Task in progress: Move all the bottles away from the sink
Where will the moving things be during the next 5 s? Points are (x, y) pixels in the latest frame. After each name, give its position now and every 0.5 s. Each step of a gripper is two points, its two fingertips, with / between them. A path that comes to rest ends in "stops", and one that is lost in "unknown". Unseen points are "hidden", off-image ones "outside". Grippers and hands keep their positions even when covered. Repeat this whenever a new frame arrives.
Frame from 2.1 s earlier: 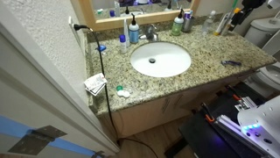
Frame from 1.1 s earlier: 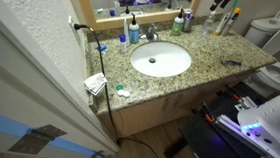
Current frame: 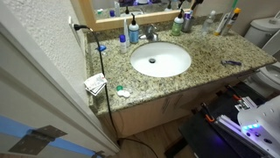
green pump soap bottle: (178, 25) (178, 25) (178, 25) (178, 25) (178, 25) (177, 25) (176, 24) (177, 23) (188, 12) (204, 16) (221, 21)
gripper: (192, 9)/(180, 7) (189, 10)/(177, 9) (186, 16)/(174, 14) (184, 18)/(173, 17) (184, 16)/(173, 15) (181, 16)/(175, 15) (180, 15)/(176, 15) (181, 13)/(177, 13) outside outside (233, 10)/(229, 9)

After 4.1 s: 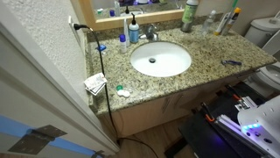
green pump soap bottle: (189, 11) (206, 16) (223, 22) (244, 29) (257, 33) (262, 36) (269, 39) (271, 39) (267, 40) (261, 44) (261, 44)
gripper: outside outside (232, 10)/(228, 9) (255, 20)/(251, 20) (265, 21)/(260, 21) (272, 27)/(267, 26) outside/(277, 30) outside/(278, 28) (278, 29)/(276, 29) (268, 33)/(265, 33) (278, 33)/(271, 34)

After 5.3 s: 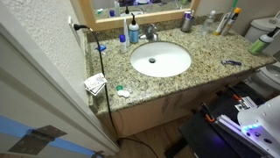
gripper: outside outside outside outside outside/(270, 9) outside/(247, 2) (218, 3)/(212, 12) outside (176, 8)/(163, 12) (168, 8)/(154, 11) (152, 10)/(138, 9)

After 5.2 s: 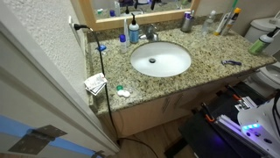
blue pump soap bottle: (134, 32) (134, 32) (134, 32) (134, 32) (134, 32) (134, 32) (135, 31) (138, 19) (163, 6) (190, 11) (205, 17)
gripper: (151, 9)/(136, 8) (148, 19)/(135, 19) (144, 18)/(131, 18) (142, 19)/(129, 20) (142, 21)/(129, 22) (139, 23)/(132, 23) (137, 23)/(133, 23) (138, 10)/(134, 10) outside outside (216, 8)/(210, 6)

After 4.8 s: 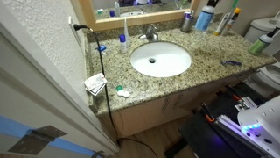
blue pump soap bottle: (205, 18) (205, 17) (225, 19) (233, 23) (237, 33) (239, 36) stops
gripper: (214, 5)/(208, 4) (214, 7)/(209, 5) (235, 10)/(231, 8) (246, 15)/(242, 12) (248, 27)/(244, 25) (248, 28)/(245, 26) (248, 29)/(243, 25) (252, 16)/(242, 8) (258, 3)/outside (228, 5)/outside (228, 8)/(211, 3)

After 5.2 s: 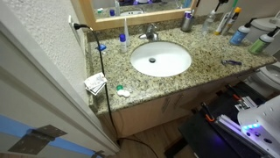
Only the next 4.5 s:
white electric toothbrush: (127, 34) (127, 34) (127, 34) (127, 34) (127, 34) (127, 34) (127, 34) (127, 34) (127, 34) (127, 28)
gripper: (215, 11)/(198, 7) outside (175, 2)/outside (168, 1)/outside (148, 9)/(131, 5) (143, 9)/(127, 5) (136, 17)/(121, 14) (134, 22)/(121, 19) (130, 22)/(125, 21) (128, 21)/(128, 21)

